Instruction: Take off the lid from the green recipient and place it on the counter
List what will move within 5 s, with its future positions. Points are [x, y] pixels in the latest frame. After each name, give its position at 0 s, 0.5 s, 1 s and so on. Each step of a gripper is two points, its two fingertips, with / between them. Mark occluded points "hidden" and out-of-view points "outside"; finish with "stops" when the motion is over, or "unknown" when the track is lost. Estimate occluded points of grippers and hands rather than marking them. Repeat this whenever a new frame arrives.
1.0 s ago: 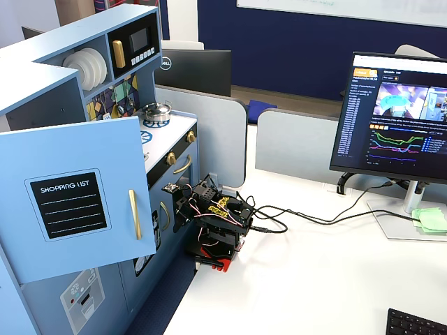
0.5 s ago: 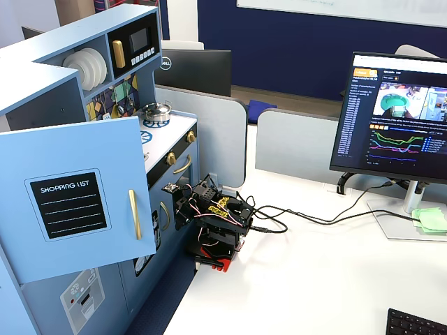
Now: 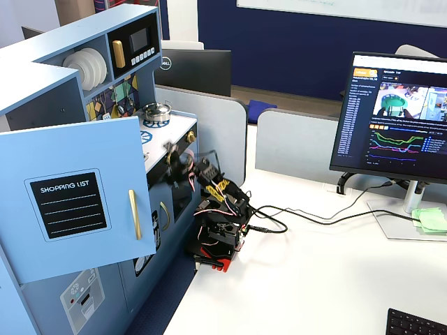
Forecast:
green lid: hidden hidden hidden hidden hidden [119, 107] [135, 114] [137, 136] stops
black robot gripper: [156, 185]/[155, 183] [134, 149]/[134, 143] [123, 145]/[126, 131] [121, 141]/[124, 129] [125, 129]/[128, 120] [128, 116]/[131, 112] [141, 119]/[146, 116] [142, 138]/[147, 135] [142, 142]/[149, 137] [155, 176]/[156, 173] [162, 196]/[162, 193]

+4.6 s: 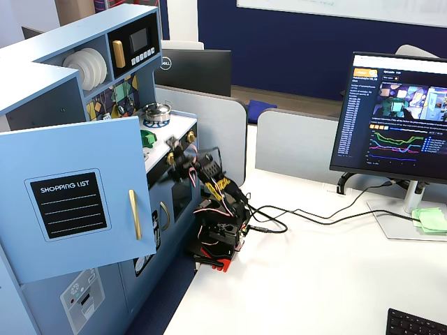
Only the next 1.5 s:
black robot gripper: [158, 183]/[157, 180] [164, 199]/[163, 197] [169, 216]/[169, 214] [175, 232]/[175, 230]

